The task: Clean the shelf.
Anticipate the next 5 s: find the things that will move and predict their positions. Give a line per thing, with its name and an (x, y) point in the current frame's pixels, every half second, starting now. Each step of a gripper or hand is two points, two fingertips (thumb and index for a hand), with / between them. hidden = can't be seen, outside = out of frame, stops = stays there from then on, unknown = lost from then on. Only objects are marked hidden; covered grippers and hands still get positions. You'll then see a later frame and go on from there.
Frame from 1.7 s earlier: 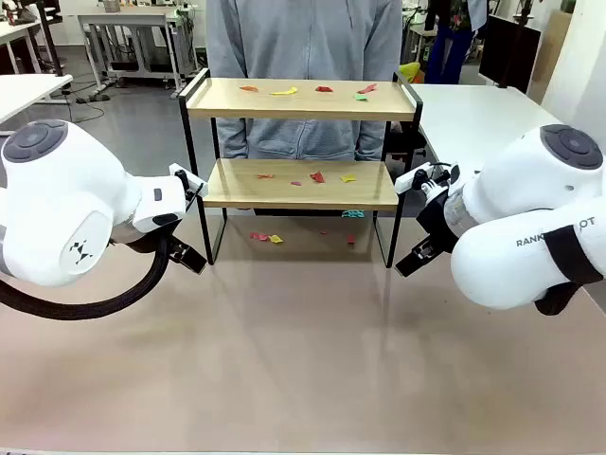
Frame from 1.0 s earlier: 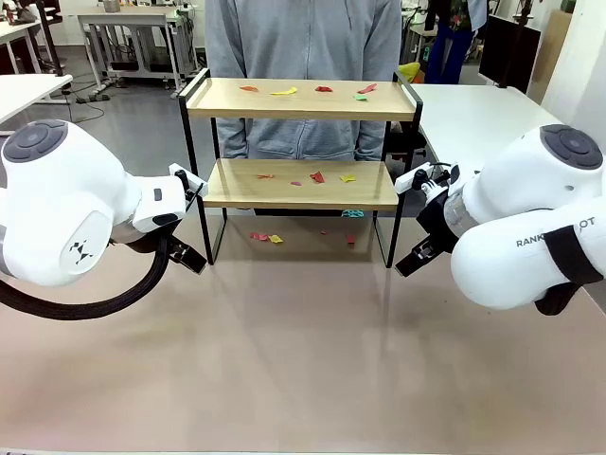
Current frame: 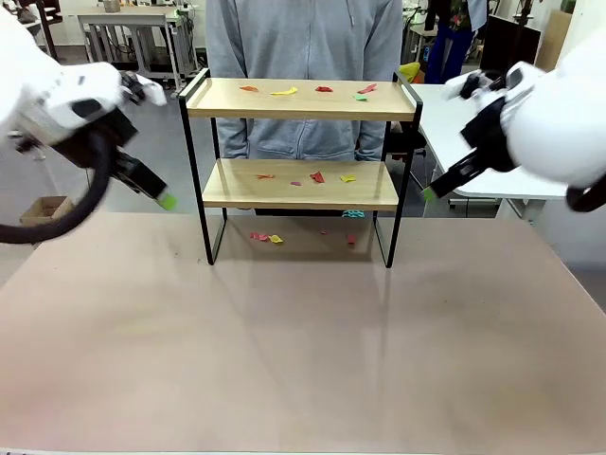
turquoise microfiber duster: (354, 212) (354, 212) (354, 212) (354, 212) (354, 212) (354, 212) (354, 212) (356, 193) (359, 170) (391, 139) (444, 113)
robot's left gripper: (167, 205)/(143, 188) (97, 199)/(100, 180) (101, 202)/(109, 183) (95, 198)/(104, 177) (92, 180)/(100, 162) (93, 184)/(103, 159) (88, 189)/(100, 167) (77, 179)/(93, 159) stops
robot's right gripper: (459, 176)/(429, 194) (505, 157)/(494, 179) (511, 171)/(511, 189) (516, 161)/(515, 181) (515, 156)/(518, 172) (513, 162)/(520, 176) (513, 166)/(520, 179) (517, 155)/(525, 169) stops

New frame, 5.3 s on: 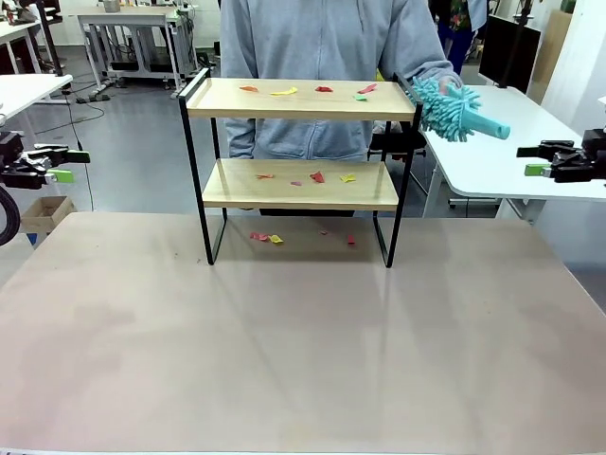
robot's right gripper: (516, 155)/(525, 170) (516, 155)/(525, 170) (520, 151)/(528, 164) (563, 77)/(561, 85) (550, 60)/(528, 67) (545, 77)/(518, 84) (543, 78)/(515, 85) (521, 104)/(480, 110) (514, 139)/(473, 145) (500, 150)/(479, 154) (496, 156)/(479, 159)

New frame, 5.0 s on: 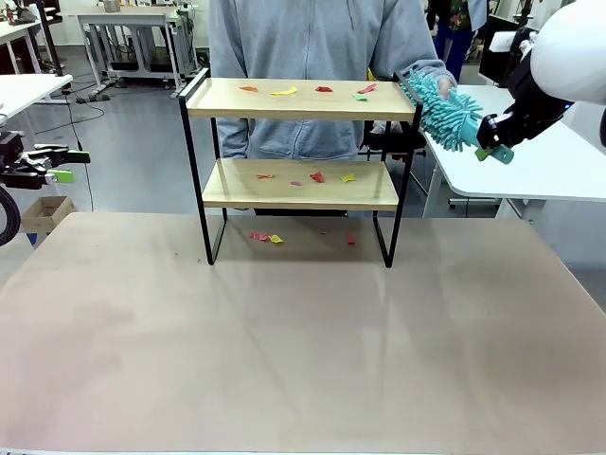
turquoise microfiber duster: (454, 118) (455, 118) (456, 118) (457, 119) (457, 120) (461, 121) (505, 139) (547, 192) (523, 250) (484, 283) (469, 296)
human hand on the left: (247, 202)/(243, 209) (246, 202)/(242, 209) (245, 202)/(242, 209) (246, 202)/(242, 209) (246, 202)/(242, 209) (246, 202)/(242, 209) (246, 202)/(242, 209) (246, 202)/(242, 209) (247, 202)/(243, 209) (248, 202)/(244, 209) (270, 203)/(265, 212)
human hand on the right: (445, 98)/(453, 117) (437, 117)/(444, 135) (430, 136)/(436, 154) outside outside outside outside outside outside outside outside
robot's right gripper: (496, 156)/(479, 159) (495, 154)/(489, 155) (496, 152)/(490, 153) (496, 156)/(490, 156) (496, 156)/(490, 156) (496, 156)/(490, 157) (556, 157)/(549, 159) outside outside (577, 275)/(581, 280) (578, 275)/(582, 280)

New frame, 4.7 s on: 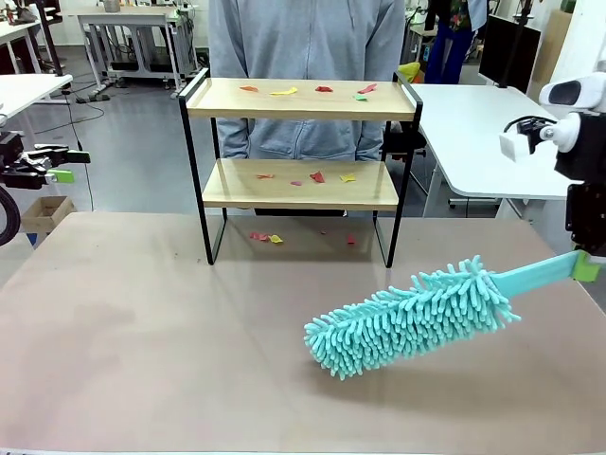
turquoise microfiber duster: (469, 297) (470, 296) (471, 295) (471, 295) (463, 295) (400, 273) (342, 255) (331, 254) (301, 254) (267, 253) (248, 253)
human hand on the left: (248, 202)/(244, 209) (284, 205)/(278, 214) (314, 209)/(308, 221) (316, 212)/(312, 226) (316, 212)/(312, 226) outside outside outside outside outside outside
robot's right gripper: (576, 276)/(580, 281) (578, 275)/(582, 279) (578, 275)/(582, 279) (578, 275)/(582, 279) (578, 275)/(582, 279) (504, 273)/(504, 277) (414, 272)/(409, 274) (403, 275)/(397, 277) (363, 280)/(356, 281) (299, 290)/(291, 290) (266, 293)/(258, 293)

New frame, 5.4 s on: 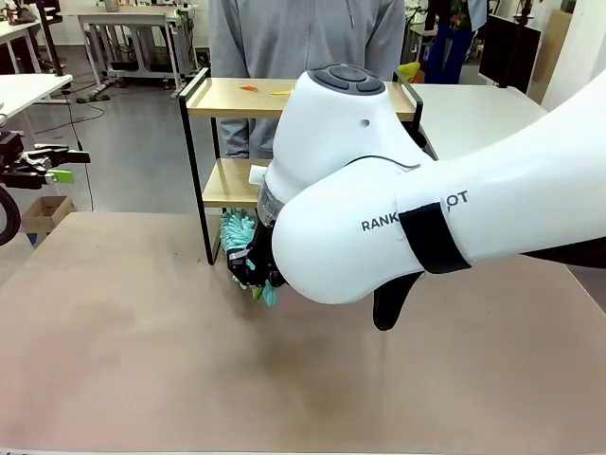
turquoise microfiber duster: (247, 254) (247, 246) (245, 242) (243, 241) (241, 241) (251, 240) (289, 238) (332, 239) (359, 238) (372, 235) (365, 229)
robot's right gripper: (264, 295)/(256, 295) (254, 285)/(246, 284) (239, 282)/(232, 281) (228, 283)/(222, 282) (228, 288)/(221, 287) (236, 285)/(230, 284) (286, 284)/(280, 282) (335, 282)/(329, 281) (376, 287)/(370, 286) (383, 283)/(377, 282) (374, 264)/(368, 262)

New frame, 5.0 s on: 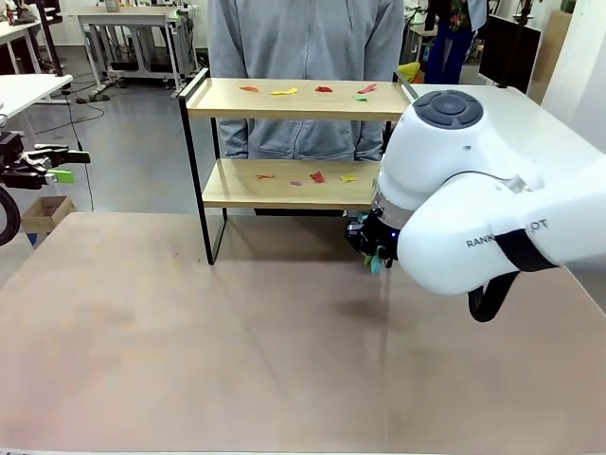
turquoise microfiber duster: (365, 229) (341, 237) (336, 252) (367, 275) (424, 287) (454, 309) stops
robot's right gripper: (374, 264)/(368, 262) (366, 269)/(359, 267) (359, 284)/(354, 283) (434, 297)/(430, 297) (516, 306)/(513, 307) (552, 331)/(551, 334) stops

